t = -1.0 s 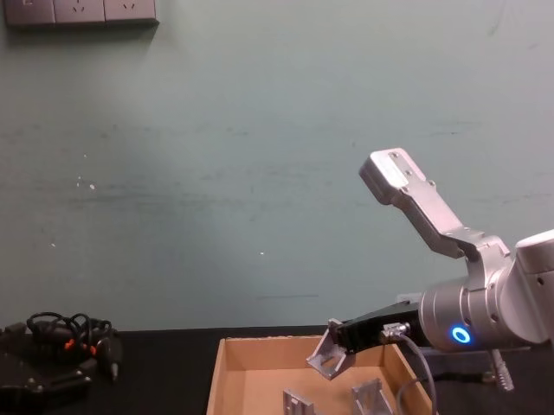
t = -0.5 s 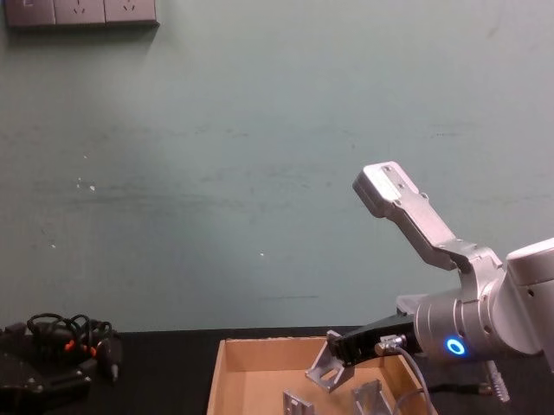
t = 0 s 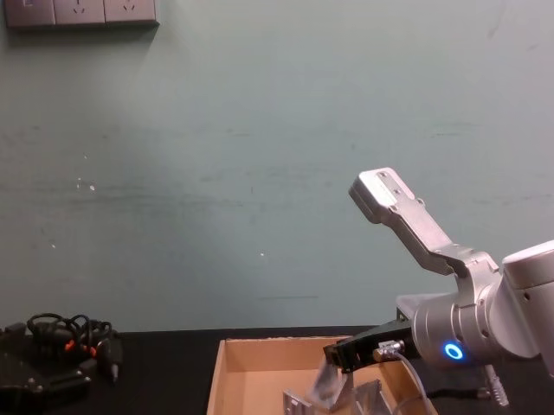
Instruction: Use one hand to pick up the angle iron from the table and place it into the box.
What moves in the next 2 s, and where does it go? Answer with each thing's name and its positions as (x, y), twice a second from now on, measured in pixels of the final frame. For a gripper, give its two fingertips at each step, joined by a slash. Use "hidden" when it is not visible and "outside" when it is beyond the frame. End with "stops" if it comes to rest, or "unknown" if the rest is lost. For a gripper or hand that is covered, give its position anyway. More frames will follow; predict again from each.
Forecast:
robot's right gripper: (331, 354)/(338, 351) (320, 357)/(351, 342) (308, 345)/(361, 321) (339, 317)/(396, 295) (408, 337)/(469, 313)

